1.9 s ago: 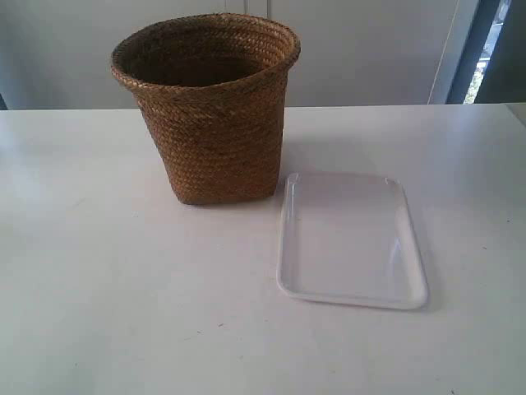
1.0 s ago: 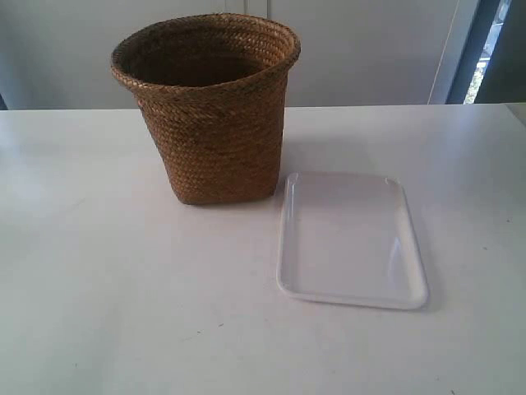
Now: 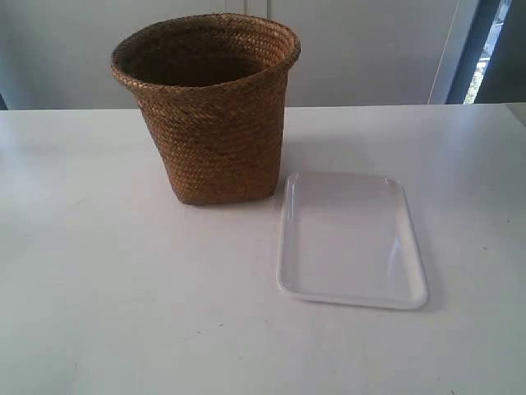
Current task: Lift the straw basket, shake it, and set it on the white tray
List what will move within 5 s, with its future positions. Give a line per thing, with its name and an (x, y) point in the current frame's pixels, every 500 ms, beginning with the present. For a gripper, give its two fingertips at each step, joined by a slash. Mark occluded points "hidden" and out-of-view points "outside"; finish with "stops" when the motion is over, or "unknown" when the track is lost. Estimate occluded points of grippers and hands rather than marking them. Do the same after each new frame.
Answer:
left gripper: outside outside outside outside (31, 9)/(12, 54) (65, 26)/(56, 40) (86, 14)/(82, 22) (112, 6)/(107, 39) (124, 10)/(124, 46) (126, 11)/(128, 47) (138, 39)/(130, 63)
right gripper: outside outside outside outside outside outside outside outside (316, 0)/(322, 2) (289, 22)/(311, 23) (276, 40)/(300, 45)

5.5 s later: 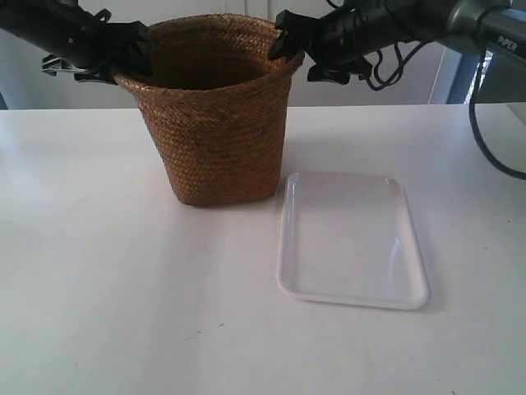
woven straw basket: (211, 111) (210, 110) (205, 101) (200, 118) (195, 134) (190, 148) (185, 162) (183, 162) (178, 152) (172, 144) (166, 136)
pile of red cylinders: hidden hidden hidden hidden (221, 205) (223, 221) (226, 236) (227, 236) (221, 230) (213, 225) (205, 216)
left gripper: (151, 72)/(131, 84) (150, 76)/(134, 84) (145, 60)/(126, 70) (132, 78)/(108, 91) (119, 96)/(93, 111) (111, 117)/(83, 134) (102, 138)/(74, 156) (97, 143)/(69, 162) (76, 134)/(49, 153) (61, 129)/(35, 147) (58, 125)/(31, 144)
right gripper: (269, 57)/(289, 66) (272, 63)/(288, 71) (271, 60)/(288, 68) (275, 77)/(295, 92) (280, 96)/(302, 116) (285, 123)/(310, 140) (290, 150)/(319, 165) (292, 155)/(322, 169) (287, 149)/(317, 164) (278, 139)/(309, 154) (268, 118)/(299, 134)

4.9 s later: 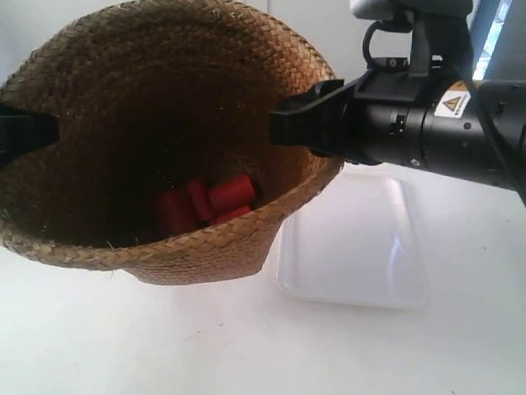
woven straw basket: (168, 141) (161, 134) (160, 141) (160, 142) (160, 142) (160, 142) (160, 142) (159, 142) (159, 143) (162, 148) (158, 149)
pile of red cylinders: (205, 221) (200, 212) (203, 219) (205, 221) (205, 221) (205, 221) (205, 221) (205, 221) (204, 222) (205, 228) (194, 227)
left gripper: (58, 128)/(33, 146) (59, 117)/(34, 136) (68, 121)/(43, 139) (70, 123)/(45, 140) (70, 123)/(45, 140) (70, 123)/(45, 140) (70, 123)/(45, 140) (71, 124)/(46, 142) (75, 123)/(50, 140) stops
right gripper: (270, 127)/(302, 143) (255, 128)/(287, 142) (244, 131)/(277, 145) (242, 132)/(275, 145) (241, 132)/(275, 145) (241, 132)/(275, 146) (241, 131)/(274, 145) (240, 125)/(274, 139) (232, 123)/(265, 137) (230, 128)/(263, 141) (228, 140)/(261, 151)

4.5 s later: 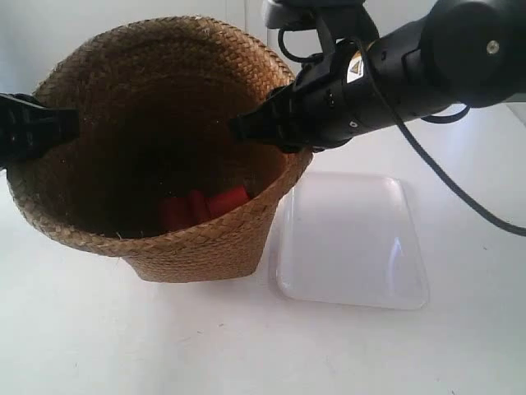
woven straw basket: (162, 148) (158, 149) (156, 151) (156, 154) (156, 156) (154, 153) (150, 145) (148, 145) (148, 136) (145, 130) (146, 148)
pile of red cylinders: (205, 228) (194, 227) (187, 226) (189, 229) (188, 230) (185, 228) (181, 221) (179, 221) (173, 219) (162, 219) (157, 232)
left gripper: (79, 125)/(54, 142) (78, 124)/(54, 141) (80, 125)/(55, 142) (86, 130)/(60, 146) (85, 131)/(60, 148) (83, 127)/(57, 143) (76, 113)/(51, 129) (74, 107)/(48, 123) (61, 100)/(37, 117) (55, 100)/(30, 117) (57, 120)/(34, 137)
right gripper: (230, 128)/(263, 141) (228, 140)/(261, 151) (227, 151)/(259, 160) (226, 153)/(258, 163) (226, 155)/(259, 163) (225, 154)/(258, 163) (226, 152)/(258, 162) (227, 152)/(258, 164) (230, 147)/(262, 160) (231, 142)/(263, 158) (230, 161)/(262, 173)

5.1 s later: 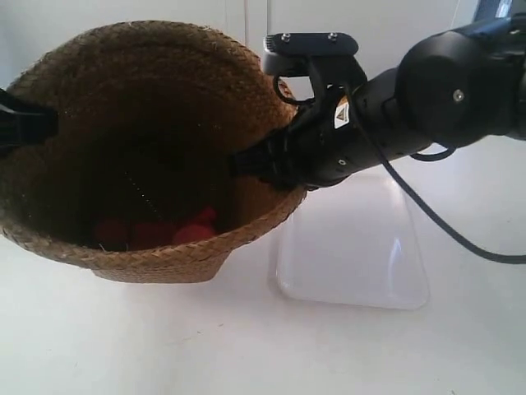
woven straw basket: (146, 151) (145, 143) (146, 141) (151, 44) (147, 104) (143, 157) (146, 141) (148, 142) (145, 135) (144, 131) (146, 142)
pile of red cylinders: (156, 235) (159, 224) (167, 221) (183, 131) (171, 193) (172, 240) (184, 189) (170, 229) (167, 221) (167, 219) (165, 228)
left gripper: (58, 123)/(35, 141) (52, 110)/(28, 127) (53, 104)/(28, 121) outside (48, 104)/(24, 121) (51, 126)/(27, 144) (51, 106)/(25, 129) (53, 105)/(27, 128) (45, 94)/(20, 114) (44, 91)/(19, 110) (49, 101)/(22, 121)
right gripper: (229, 165)/(261, 176) (232, 154)/(262, 168) (234, 153)/(264, 169) (255, 49)/(288, 64) (241, 116)/(272, 131) (228, 175)/(258, 188) (241, 175)/(270, 189) (237, 169)/(270, 184) (238, 159)/(272, 175) (235, 151)/(268, 167) (234, 164)/(265, 179)

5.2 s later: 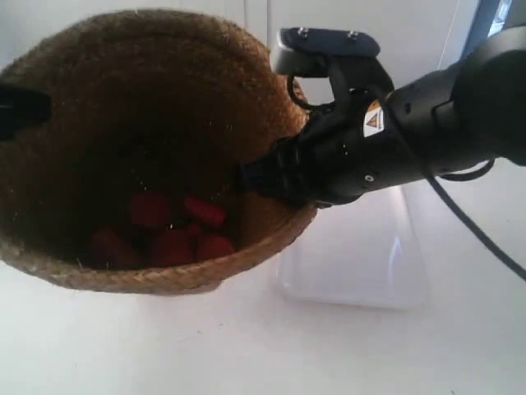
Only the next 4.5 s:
woven straw basket: (146, 151) (145, 148) (145, 136) (142, 112) (144, 136) (145, 145) (144, 128) (158, 112) (200, 105) (242, 98)
pile of red cylinders: (163, 233) (173, 232) (176, 221) (169, 200) (168, 224) (173, 233) (183, 214) (197, 196) (225, 187) (253, 179)
left gripper: (51, 108)/(23, 128) (47, 107)/(21, 128) (43, 95)/(20, 115) (37, 66)/(13, 85) (48, 92)/(22, 113) (44, 102)/(20, 121) (23, 87)/(6, 101) (35, 73)/(19, 89) (86, 62)/(63, 77) (137, 50)/(106, 66)
right gripper: (236, 177)/(266, 192) (232, 177)/(264, 190) (231, 160)/(264, 174) (227, 131)/(260, 148) (228, 167)/(261, 182) (232, 173)/(265, 188) (237, 136)/(269, 153) (252, 108)/(282, 129) (292, 88)/(319, 115) (331, 68)/(357, 102)

